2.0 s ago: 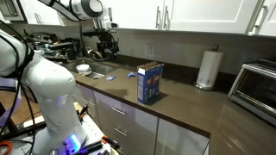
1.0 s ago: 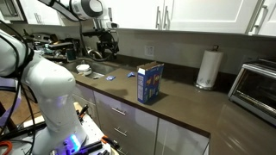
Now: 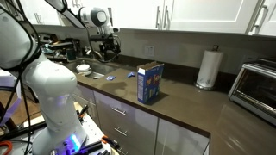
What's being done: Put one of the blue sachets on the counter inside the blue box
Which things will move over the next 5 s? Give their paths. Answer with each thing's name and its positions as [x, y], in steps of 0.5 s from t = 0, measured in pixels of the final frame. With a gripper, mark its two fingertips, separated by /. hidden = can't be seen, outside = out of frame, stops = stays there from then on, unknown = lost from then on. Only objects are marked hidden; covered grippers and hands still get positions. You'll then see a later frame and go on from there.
blue sachet: [111, 78] [111, 78] [111, 78] [111, 78] [111, 78] [110, 78] [109, 78] [109, 79] [106, 79] stops
gripper: [117, 59]/[107, 58] [118, 61]/[109, 60] [114, 69]/[105, 68] [116, 73]/[107, 72] [115, 76]/[107, 74] [114, 77]/[110, 76] [113, 76]/[112, 76] [112, 77]/[111, 77] [113, 78]/[108, 77] [114, 78]/[105, 77] [110, 79]/[101, 78]

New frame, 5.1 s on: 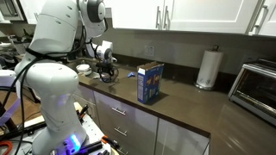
blue sachet: [104, 79] [105, 79] [103, 79] [100, 77] [107, 68] [117, 55] [121, 48] [125, 45] [129, 43] [136, 45] [144, 47]
gripper: [110, 79]/[101, 78] [108, 80]/[103, 79] [104, 80]/[102, 79] [100, 79]/[99, 79] [108, 69]/[107, 69] [121, 55]/[120, 56] [121, 48]/[120, 49] [125, 44]/[123, 44] [129, 46]/[128, 46] [138, 47]/[136, 47] [145, 49]/[144, 49]

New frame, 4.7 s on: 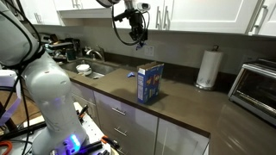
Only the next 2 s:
blue sachet: [140, 46] [147, 48] [149, 53] [150, 58] hidden
gripper: [141, 48]/[140, 48] [148, 51]/[146, 51] [151, 56]/[149, 56] [152, 60]/[151, 60] [154, 63]/[150, 63]

